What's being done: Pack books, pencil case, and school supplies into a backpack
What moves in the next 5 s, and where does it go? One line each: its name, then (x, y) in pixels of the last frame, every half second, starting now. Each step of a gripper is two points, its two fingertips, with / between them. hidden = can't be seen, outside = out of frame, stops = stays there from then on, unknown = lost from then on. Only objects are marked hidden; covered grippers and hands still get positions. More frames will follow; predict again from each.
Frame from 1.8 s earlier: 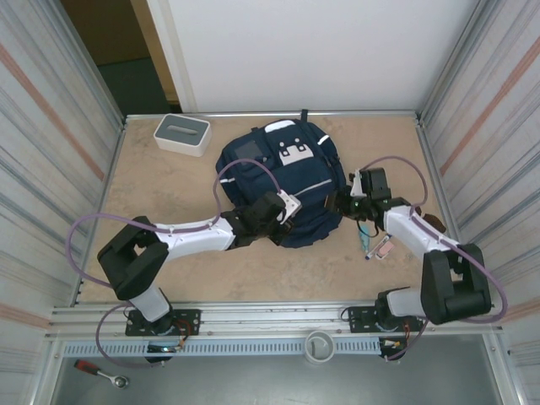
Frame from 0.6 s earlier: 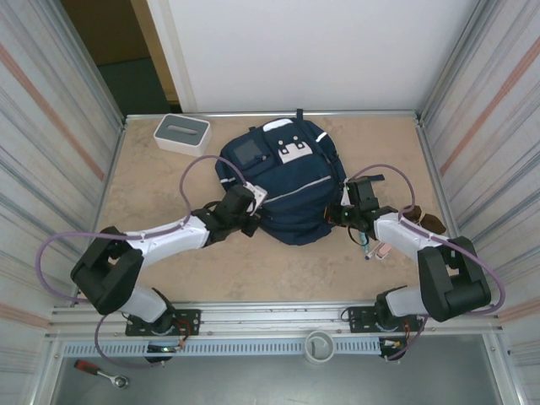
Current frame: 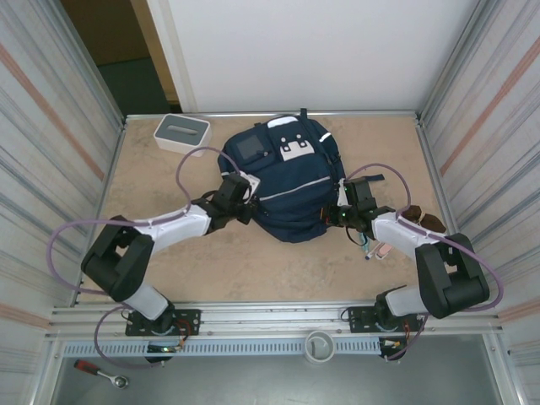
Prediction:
teal highlighter: (364, 237) (364, 237) (364, 237) (364, 237) (359, 235) (334, 209) (297, 176) (287, 173) stops
white marker with blue cap: (380, 246) (380, 246) (380, 246) (380, 246) (380, 246) (380, 246) (380, 246) (380, 246) (380, 246) (378, 243) (369, 235)
left gripper: (256, 209)/(254, 213) (295, 214)/(291, 222) (296, 203)/(292, 209) (296, 192)/(294, 196) (296, 191)/(294, 194) (292, 175)/(290, 179) (294, 154)/(292, 158) (294, 155)/(292, 159) (294, 165)/(292, 168) (293, 167)/(291, 171) (293, 169)/(291, 172)
right gripper: (321, 217)/(322, 213) (330, 213)/(332, 202) (338, 221)/(343, 211) (346, 230)/(354, 220) (349, 236)/(354, 232) (328, 210)/(332, 205) (293, 175)/(297, 170) (310, 193)/(316, 180) (361, 235)/(370, 223) (365, 242)/(373, 232) (365, 245)/(372, 235)

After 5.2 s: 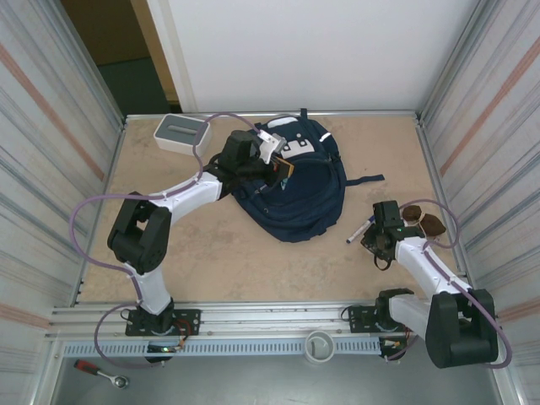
white marker with blue cap: (361, 229) (347, 216) (347, 216) (332, 207) (316, 197) (302, 187) (292, 177) stops
pink eraser: (373, 242) (374, 243) (374, 243) (374, 243) (374, 243) (374, 243) (374, 243) (374, 243) (372, 242) (353, 223) (320, 192)
right gripper: (362, 244)/(370, 234) (359, 226)/(368, 214) (343, 213)/(350, 214) (328, 205)/(334, 204) (313, 196)/(318, 193) (302, 185)/(305, 181) (302, 179)/(307, 172) (333, 204)/(341, 191) (357, 236)/(366, 227) (345, 226)/(351, 220) (315, 196)/(320, 188)

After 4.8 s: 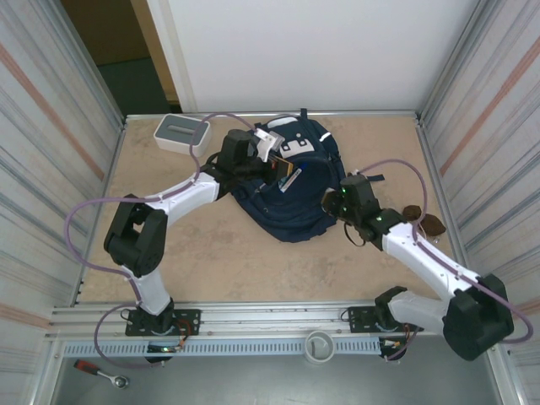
pink eraser: (327, 197) (309, 184) (295, 176) (291, 170) (294, 171) hidden hidden hidden hidden hidden hidden
left gripper: (292, 166)/(290, 170) (290, 164)/(289, 167) (289, 164)/(287, 167) (286, 164)/(284, 167) (286, 165)/(284, 168) (299, 197)/(297, 201) (288, 197)/(287, 201) (271, 186)/(270, 190) (260, 179)/(260, 183) (264, 190)/(264, 194) (287, 222)/(286, 225)
right gripper: (322, 203)/(327, 195) (304, 185)/(309, 178) (291, 178)/(298, 166) (286, 175)/(292, 165) (293, 185)/(298, 174) (326, 191)/(332, 179) (325, 193)/(330, 182) (314, 194)/(317, 185) (307, 194)/(309, 188) (312, 186)/(314, 182) (318, 174)/(319, 169)

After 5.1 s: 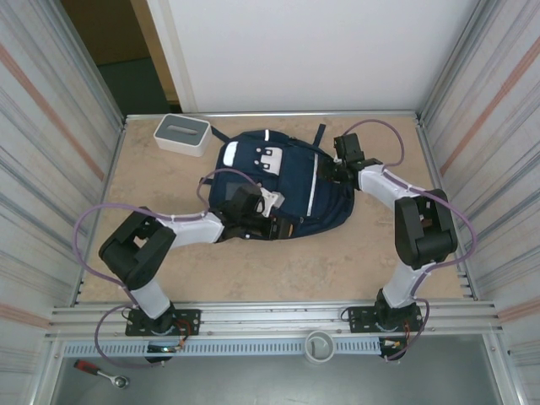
left gripper: (292, 229)/(291, 232) (291, 221)/(290, 224) (289, 213)/(289, 217) (290, 208)/(290, 212) (294, 205)/(294, 208) (295, 201)/(295, 205) (292, 197)/(292, 200) (287, 193)/(287, 197) (285, 193)/(285, 197) stops
right gripper: (319, 171)/(321, 166) (315, 192)/(317, 185) (311, 213)/(313, 203) (309, 222)/(311, 213) (309, 224)/(310, 215) (305, 230)/(306, 221) (304, 231)/(305, 221) (294, 228)/(297, 217) stops

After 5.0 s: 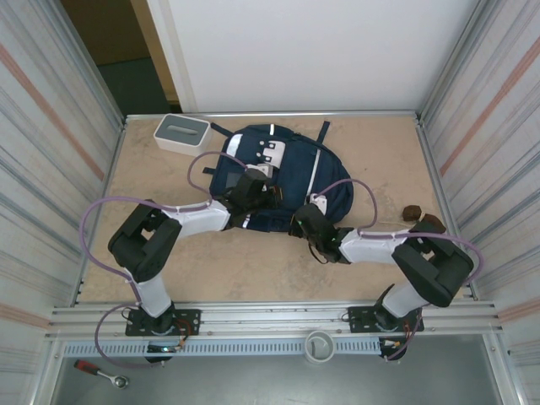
left gripper: (282, 193)/(282, 197) (277, 194)/(277, 197) (273, 192)/(273, 196) (273, 192)/(273, 196) (273, 193)/(273, 196) (276, 195)/(273, 202) (281, 197)/(274, 209) (289, 208)/(283, 220) (302, 208)/(300, 221) (303, 214)/(302, 219) (291, 214)/(290, 224)
right gripper: (290, 229)/(294, 219) (311, 229)/(314, 219) (324, 227)/(326, 216) (307, 228)/(308, 219) (299, 226)/(301, 217) (303, 223)/(305, 215) (310, 220)/(311, 214) (316, 217)/(316, 212) stops

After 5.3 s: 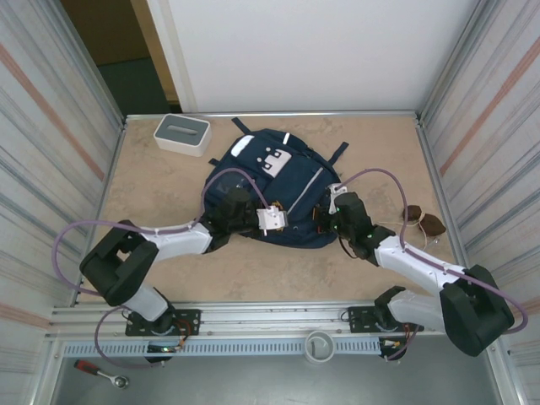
navy backpack: (273, 189) (268, 191) (266, 192) (263, 193) (263, 193) (262, 195) (259, 197) (259, 198) (260, 202) stops
left gripper: (282, 208)/(282, 228) (290, 208)/(294, 235) (276, 214)/(279, 229) (267, 215)/(270, 225) (280, 208)/(285, 227) (277, 217)/(278, 221) (265, 209)/(268, 223) (276, 206)/(281, 225) (282, 216)/(282, 220) (277, 217)/(277, 221) (276, 217)/(276, 220)
right gripper: (314, 217)/(315, 212) (302, 219)/(302, 214) (301, 219)/(301, 214) (300, 220)/(300, 215) (298, 221)/(298, 215) (300, 220)/(300, 215) (302, 218)/(302, 213) (299, 220)/(299, 215) (301, 223)/(301, 214) (304, 221)/(304, 208) (302, 216)/(302, 207)

